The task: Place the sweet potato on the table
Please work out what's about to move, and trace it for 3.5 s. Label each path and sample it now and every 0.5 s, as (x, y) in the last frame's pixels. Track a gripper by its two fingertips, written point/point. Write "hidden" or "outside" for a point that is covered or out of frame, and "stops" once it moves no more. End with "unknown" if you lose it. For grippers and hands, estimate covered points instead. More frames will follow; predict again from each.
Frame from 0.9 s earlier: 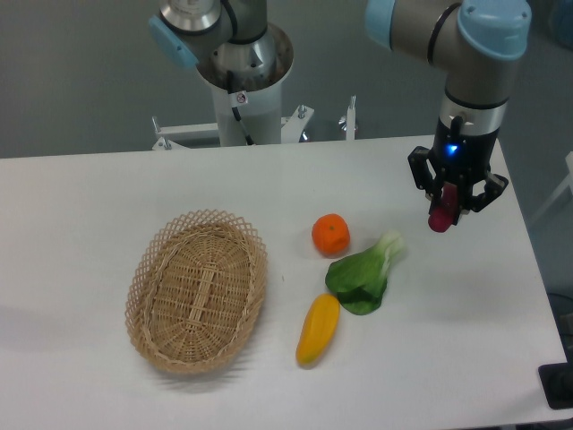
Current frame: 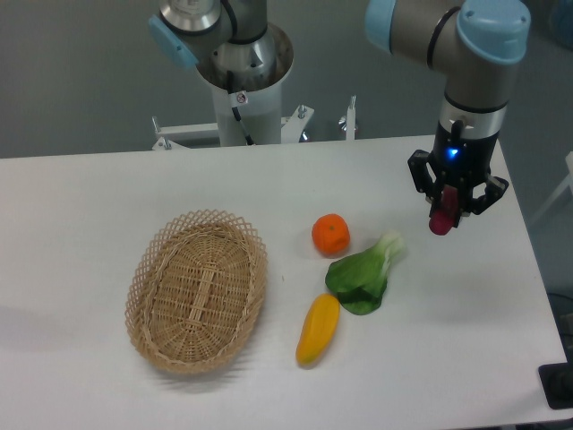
purple sweet potato: (446, 205) (442, 239) (432, 297) (417, 330) (410, 337) (407, 340) stops
gripper: (453, 222)/(436, 216) (450, 253)/(433, 247) (442, 314)/(424, 310) (427, 349)/(411, 344) (416, 352)/(401, 346) (414, 352)/(398, 346) (437, 354)/(387, 337) (463, 339)/(408, 323)

